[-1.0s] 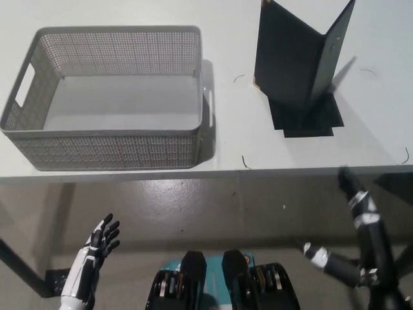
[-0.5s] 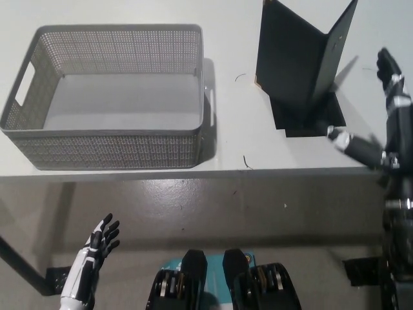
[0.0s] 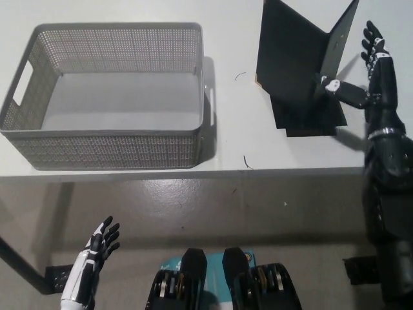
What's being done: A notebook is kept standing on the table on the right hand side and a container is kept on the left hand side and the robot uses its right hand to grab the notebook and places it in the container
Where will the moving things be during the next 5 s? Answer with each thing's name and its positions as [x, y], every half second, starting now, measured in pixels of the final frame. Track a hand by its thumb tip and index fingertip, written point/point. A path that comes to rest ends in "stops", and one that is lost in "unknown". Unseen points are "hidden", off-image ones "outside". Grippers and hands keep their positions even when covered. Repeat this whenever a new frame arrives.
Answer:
black notebook: [303, 54] [296, 56] [268, 55] [278, 64] [309, 20] [210, 3] [133, 32] [121, 64] [143, 83] [143, 101] [143, 101]
left robot hand: [98, 234]/[111, 217] [99, 239]/[113, 221] [100, 240]/[115, 221] [98, 241]/[113, 222] [96, 242]/[112, 223] [97, 243]/[112, 226] [99, 243]/[114, 225] [100, 241]/[115, 222] [101, 242]/[116, 224] [101, 244]/[116, 227] [101, 245]/[116, 229]
right robot hand: [317, 77]/[369, 22] [291, 67]/[335, 33] [259, 59]/[288, 37] [287, 55]/[307, 43] [330, 11]/[349, 9] outside [123, 8]/[148, 2] [109, 10]/[148, 0] [121, 0]/[184, 0] [197, 28]/[261, 17] [282, 138]/[344, 84]

